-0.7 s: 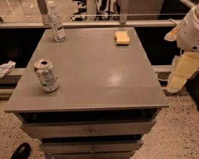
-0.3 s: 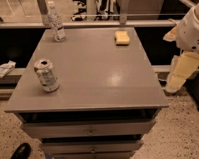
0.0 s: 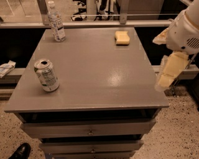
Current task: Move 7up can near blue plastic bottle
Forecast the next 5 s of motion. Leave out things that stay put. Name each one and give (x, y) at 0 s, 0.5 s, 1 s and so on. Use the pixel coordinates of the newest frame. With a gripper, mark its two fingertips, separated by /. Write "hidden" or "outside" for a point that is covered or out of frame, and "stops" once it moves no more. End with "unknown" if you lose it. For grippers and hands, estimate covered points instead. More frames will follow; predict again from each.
7up can: (47, 75) (47, 75) (47, 75) (47, 75) (47, 75) (47, 75) (47, 75) (47, 75) (47, 75) (46, 74) (46, 71)
robot gripper: (160, 89)/(154, 41) (124, 90)/(124, 45) (93, 87)/(101, 43) (64, 83)/(80, 39) (35, 78)/(60, 35) (42, 80)/(62, 35) (51, 80)/(65, 37) (56, 82)/(67, 41) (51, 86)/(64, 48) (46, 86)/(58, 52) (41, 79)/(51, 56)

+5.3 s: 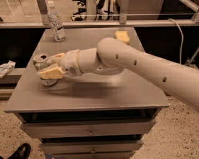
7up can: (45, 69) (52, 57) (56, 47) (59, 41) (64, 31) (68, 25) (68, 25) (68, 25) (67, 25) (68, 30) (67, 32)
robot gripper: (38, 74)/(46, 59) (46, 62)/(54, 47) (51, 52)/(58, 38) (53, 46)/(60, 32) (59, 35)/(65, 23) (63, 28)/(68, 18) (63, 27)/(69, 18) (63, 27)/(69, 19) (61, 26)/(67, 18) (60, 32)/(71, 19) (61, 37)/(72, 22)

